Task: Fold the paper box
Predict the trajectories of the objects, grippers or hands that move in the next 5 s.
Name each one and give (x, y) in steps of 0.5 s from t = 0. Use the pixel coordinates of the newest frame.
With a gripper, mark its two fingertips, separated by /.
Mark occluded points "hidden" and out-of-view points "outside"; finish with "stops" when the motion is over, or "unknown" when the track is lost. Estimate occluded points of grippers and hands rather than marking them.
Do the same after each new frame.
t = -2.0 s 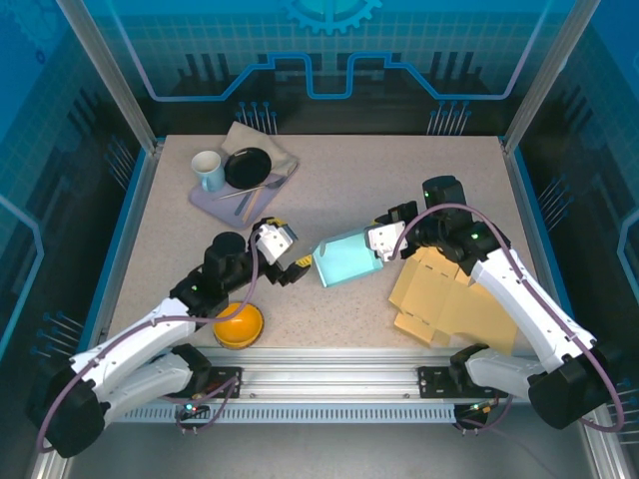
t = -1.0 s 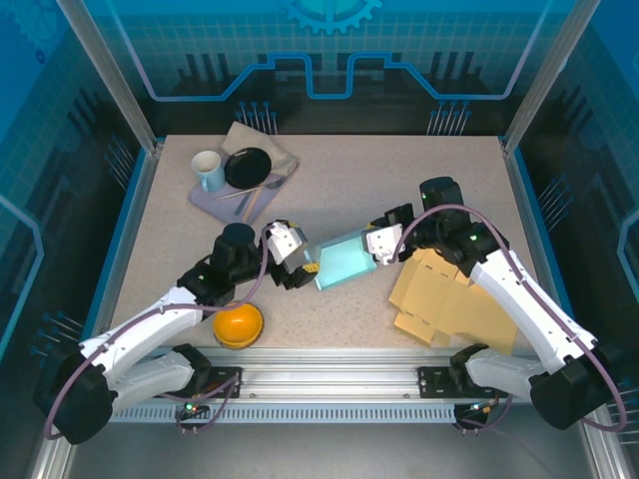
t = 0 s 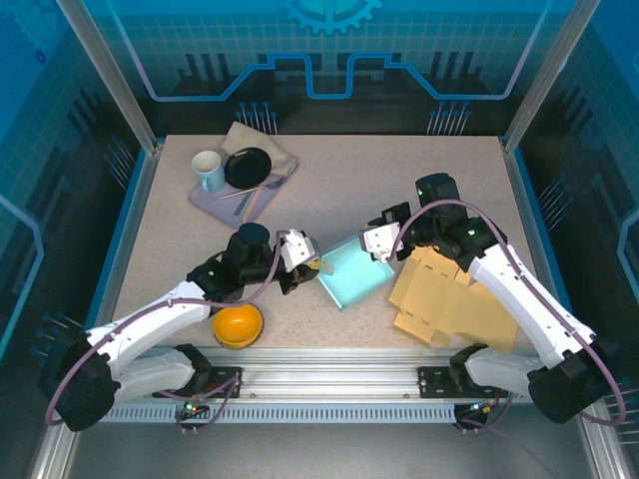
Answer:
light blue paper box: (353, 270) (351, 272) (351, 271) (348, 265) (345, 262) (341, 260) (340, 270) (340, 270) (340, 267) (340, 272) (339, 280)
robot's left gripper: (321, 260)/(323, 265) (324, 261)/(326, 266) (327, 259)/(328, 261) (319, 252)/(320, 254) (319, 254)/(320, 255) (318, 252)/(319, 254) (316, 266)/(316, 268) (316, 271)/(317, 273) (316, 266)/(317, 267) (314, 272)/(315, 273) (318, 283)/(321, 290)
robot's right gripper: (364, 233)/(364, 233) (361, 237)/(361, 237) (355, 248)/(353, 230) (387, 187)/(400, 172) (367, 193)/(380, 195) (345, 209)/(355, 214) (338, 228)/(350, 234) (338, 231)/(350, 239) (336, 220)/(347, 230) (332, 229)/(344, 239) (331, 238)/(344, 246)

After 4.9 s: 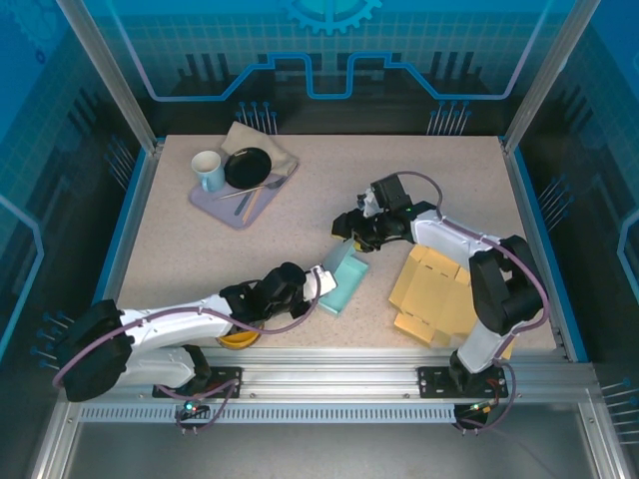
light blue paper box: (339, 278) (336, 285) (336, 288) (336, 288) (336, 288) (336, 288) (336, 288) (336, 288) (339, 286) (343, 276) (346, 254)
robot's left gripper: (317, 281)/(319, 287) (320, 290)/(324, 304) (323, 293)/(329, 313) (325, 296)/(331, 319) (318, 288)/(328, 311) (303, 289)/(318, 306) (294, 289)/(311, 304) (293, 290)/(316, 289) (289, 308)/(312, 303) (297, 286)/(316, 277) (301, 250)/(320, 245)
robot's right gripper: (331, 236)/(343, 244) (331, 249)/(344, 256) (341, 261)/(355, 267) (346, 268)/(362, 271) (348, 266)/(365, 268) (346, 265)/(363, 267) (344, 266)/(361, 268) (345, 265)/(362, 266) (346, 267)/(363, 269) (356, 259)/(374, 262) (359, 255)/(378, 256)

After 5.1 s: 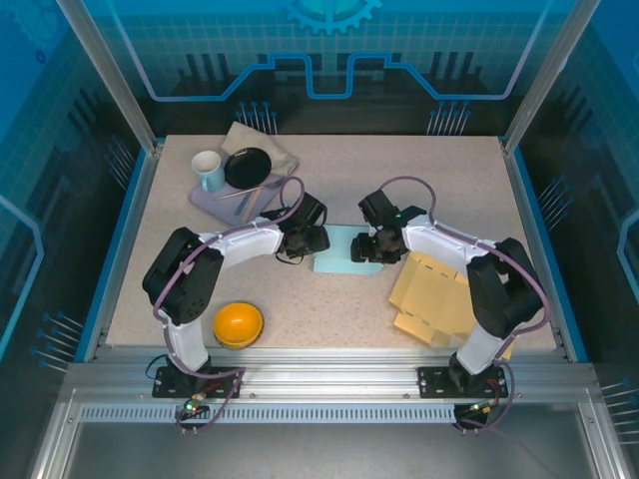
robot's left gripper: (302, 249)/(320, 244) (302, 245)/(321, 241) (302, 242)/(324, 237) (310, 250)/(339, 235) (313, 259)/(342, 242) (311, 264)/(339, 246) (314, 269)/(341, 247) stops
robot's right gripper: (358, 257)/(376, 258) (365, 248)/(381, 252) (365, 245)/(379, 249) (365, 245)/(379, 249) (364, 245)/(379, 249) (364, 245)/(379, 249) (364, 245)/(378, 250) (364, 246)/(379, 250) (364, 245)/(379, 250) (371, 245)/(388, 249) (365, 252)/(382, 256)

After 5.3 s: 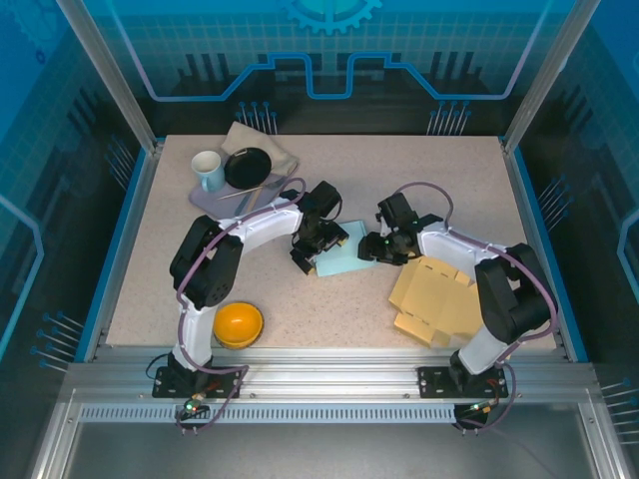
robot's right gripper: (363, 255)/(379, 258) (354, 258)/(370, 261) (358, 261)/(370, 264) (360, 263)/(370, 265) (360, 263)/(370, 264) (359, 262)/(368, 264) (359, 263)/(369, 265) (370, 264)/(371, 264) (363, 256)/(363, 256) (364, 255)/(364, 255) (332, 271)/(332, 271)

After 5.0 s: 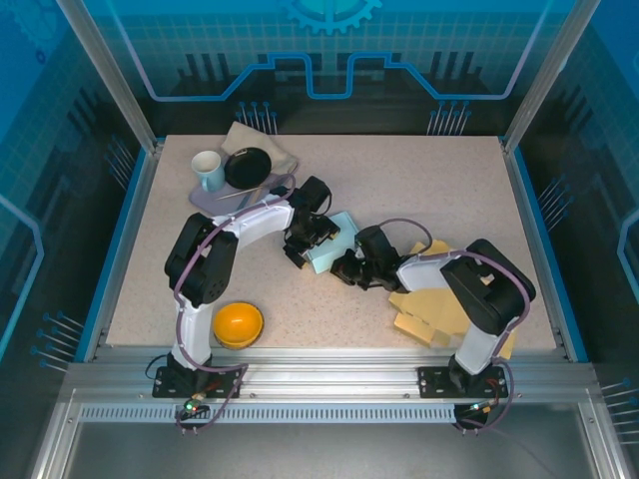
light blue paper box: (332, 242) (332, 236) (334, 237) (332, 235) (329, 233) (327, 232) (326, 232) (324, 233) (323, 231) (324, 225) (327, 222)
robot's left gripper: (307, 264)/(330, 241) (309, 258)/(331, 235) (310, 259)/(333, 237) (307, 259)/(330, 237) (306, 258)/(334, 241) (304, 239)/(335, 229) (294, 204)/(320, 201) (306, 206)/(330, 204) (313, 211)/(334, 208) (322, 205)/(339, 205) (329, 203)/(344, 203)
robot's right gripper: (331, 271)/(332, 271) (326, 261)/(326, 261) (355, 248)/(355, 249) (357, 239)/(357, 239) (353, 234)/(354, 234) (357, 239)/(358, 239) (360, 228)/(361, 229) (358, 228)/(359, 228) (354, 226)/(355, 226) stops

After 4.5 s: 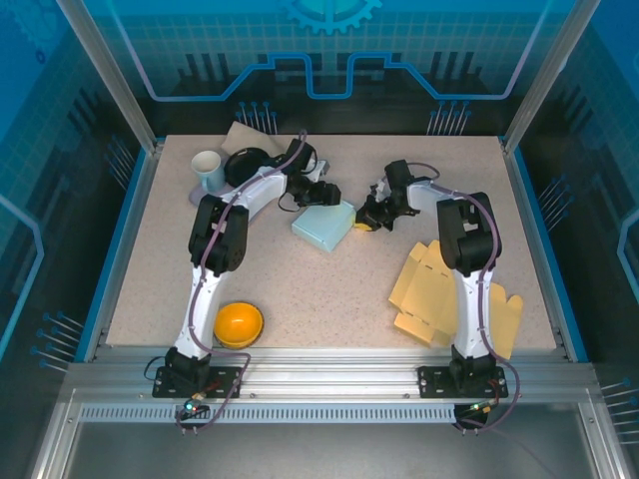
light blue paper box: (324, 225) (327, 222) (329, 222) (338, 230) (350, 240) (354, 243) stops
robot's left gripper: (322, 205)/(339, 205) (329, 203)/(344, 203) (332, 204)/(347, 203) (333, 210)/(347, 209) (336, 226)/(355, 223) (329, 227)/(350, 223) (329, 269)/(352, 266) (330, 272)/(352, 267) (317, 257)/(340, 253) (325, 246)/(347, 244) (329, 255)/(351, 253)
robot's right gripper: (354, 225)/(354, 226) (353, 225)/(354, 225) (355, 224)/(356, 225) (361, 227)/(362, 228) (376, 231)/(377, 232) (383, 231)/(384, 232) (384, 254)/(385, 254) (375, 268)/(376, 269) (374, 268)/(376, 269) (375, 270)/(377, 270) (369, 272)/(371, 273)

